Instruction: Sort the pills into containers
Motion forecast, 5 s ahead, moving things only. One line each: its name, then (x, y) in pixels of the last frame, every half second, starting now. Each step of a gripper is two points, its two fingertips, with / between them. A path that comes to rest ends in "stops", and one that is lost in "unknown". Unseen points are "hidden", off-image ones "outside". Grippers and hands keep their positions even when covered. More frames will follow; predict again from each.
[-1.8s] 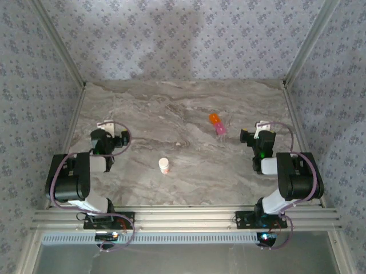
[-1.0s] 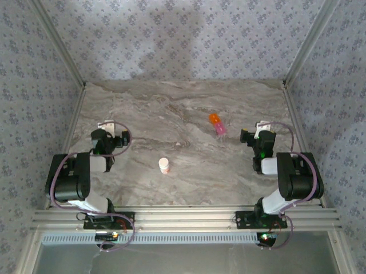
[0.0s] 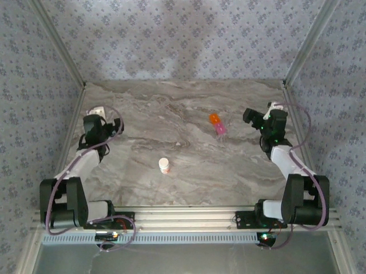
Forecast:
orange, pink and clear pill organizer: (218, 127) (218, 127) (218, 127) (217, 127) (216, 128) (215, 128) (213, 127) (211, 125) (204, 126) (193, 128) (187, 129)
robot's left gripper: (99, 124)/(118, 120) (110, 123)/(128, 115) (125, 114)/(143, 109) (130, 116)/(148, 111) (131, 117)/(149, 112) (132, 117)/(150, 112) (133, 116)/(151, 111) (132, 117)/(150, 110) (138, 112)/(153, 103) (156, 109)/(166, 98) (169, 109)/(177, 99)
robot's right gripper: (248, 111)/(266, 117) (221, 110)/(235, 116) (212, 119)/(227, 122) (206, 127)/(220, 128) (206, 129)/(219, 128) (210, 126)/(220, 126) (211, 127)/(220, 127) (211, 127)/(218, 127) (201, 121)/(207, 120) (188, 128)/(194, 127) (181, 131)/(187, 130)

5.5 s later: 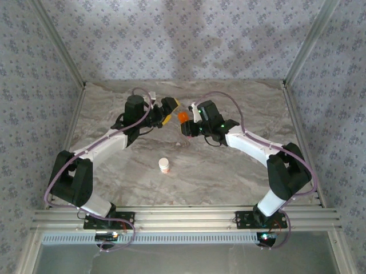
orange, pink and clear pill organizer: (187, 127) (186, 127) (185, 127) (185, 126) (185, 127) (185, 127) (185, 127) (184, 127) (184, 130) (188, 136) (194, 143)
robot's left gripper: (171, 116)/(179, 104) (175, 117)/(182, 105) (176, 116)/(184, 104) (177, 117)/(185, 104) (176, 114)/(184, 102) (177, 115)/(184, 102) (177, 116)/(185, 103) (178, 116)/(185, 104) (183, 114)/(190, 101) (162, 112)/(172, 100) (148, 119)/(161, 109)
robot's right gripper: (182, 128)/(189, 126) (181, 128)/(187, 127) (180, 127)/(187, 126) (181, 126)/(187, 125) (181, 128)/(188, 127) (181, 128)/(188, 127) (180, 126)/(186, 126) (180, 127)/(186, 127) (179, 130)/(185, 129) (185, 136)/(191, 135) (189, 145)/(195, 143)

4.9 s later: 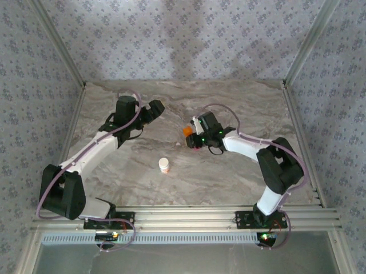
orange, pink and clear pill organizer: (193, 140) (193, 147) (193, 148) (196, 148) (201, 143) (204, 141) (207, 139) stops
robot's left gripper: (149, 117)/(162, 107) (147, 122)/(161, 112) (147, 122)/(161, 113) (147, 122)/(161, 113) (147, 122)/(162, 113) (151, 115)/(167, 109) (165, 109)/(182, 110) (174, 111)/(190, 120) (181, 122)/(194, 135) (183, 127)/(195, 141) (185, 129)/(197, 143)
robot's right gripper: (188, 141)/(195, 140) (189, 150)/(195, 148) (188, 151)/(195, 148) (187, 153)/(198, 148) (199, 150)/(211, 147) (213, 146)/(226, 145) (212, 141)/(226, 142) (212, 136)/(225, 138) stops

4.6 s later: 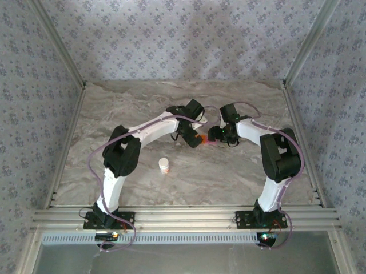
white pill bottle: (164, 166) (164, 166) (164, 166) (164, 166) (164, 166) (164, 166) (164, 166) (164, 166) (164, 165) (169, 152) (186, 124)
robot's left gripper: (183, 128)/(195, 142) (185, 129)/(197, 142) (181, 120)/(194, 133) (181, 118)/(194, 130) (181, 114)/(195, 124) (163, 100)/(182, 104) (130, 119)/(148, 114) (122, 127)/(138, 119) (121, 127)/(137, 119) (124, 127)/(139, 118) (141, 120)/(158, 119)
robot's right gripper: (211, 138)/(224, 140) (211, 138)/(223, 140) (211, 138)/(223, 140) (210, 138)/(222, 140) (209, 136)/(221, 138) (206, 124)/(219, 125) (176, 139)/(189, 136) (158, 162)/(170, 153) (162, 166)/(169, 160) (166, 154)/(172, 150) (186, 121)/(193, 119)

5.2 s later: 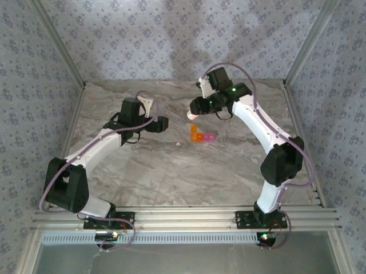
white pill bottle: (194, 112) (198, 111) (193, 115) (187, 117) (187, 117) (185, 117) stops
robot's left gripper: (149, 118)/(166, 121) (174, 113)/(186, 126) (184, 112)/(194, 127) (187, 115)/(193, 125) (188, 117)/(192, 124) (185, 117)/(189, 123) (182, 117)/(187, 123) stops
robot's right gripper: (192, 111)/(199, 110) (197, 109)/(204, 109) (191, 114)/(197, 113) (184, 116)/(190, 116) (184, 117)/(190, 117) (187, 116)/(197, 117) (200, 104)/(209, 110) (188, 103)/(198, 110) (185, 106)/(192, 111) (184, 109)/(189, 111) (187, 110)/(194, 111)

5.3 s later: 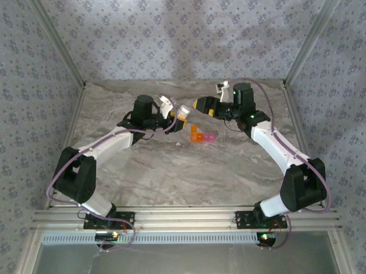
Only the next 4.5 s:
robot's right gripper: (194, 105)/(202, 108) (188, 102)/(197, 108) (184, 107)/(189, 110) (185, 109)/(191, 110) (194, 108)/(201, 112) (190, 106)/(199, 113) (182, 105)/(191, 111) (183, 109)/(188, 111) (186, 112)/(193, 114) (190, 107)/(197, 111)

